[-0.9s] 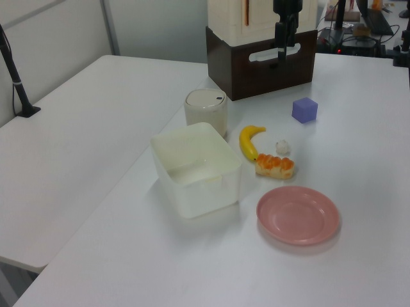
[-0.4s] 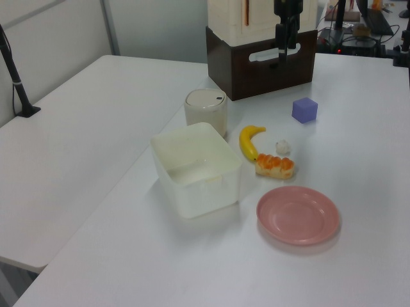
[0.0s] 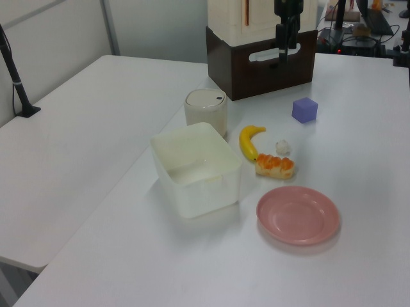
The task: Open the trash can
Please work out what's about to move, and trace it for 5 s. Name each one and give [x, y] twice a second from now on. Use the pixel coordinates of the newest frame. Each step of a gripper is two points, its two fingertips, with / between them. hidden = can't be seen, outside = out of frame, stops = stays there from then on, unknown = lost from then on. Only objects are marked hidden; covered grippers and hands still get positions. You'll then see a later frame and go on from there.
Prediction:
gripper: [292, 50]/[283, 62] [292, 50]/[283, 61] [290, 51]/[282, 61] [272, 59]/[271, 62] [240, 68]/[240, 68] [222, 86]/[222, 86] [217, 98]/[217, 98] [217, 98]/[217, 98] [217, 98]/[217, 98] [242, 69]/[240, 71] [283, 51]/[275, 61]

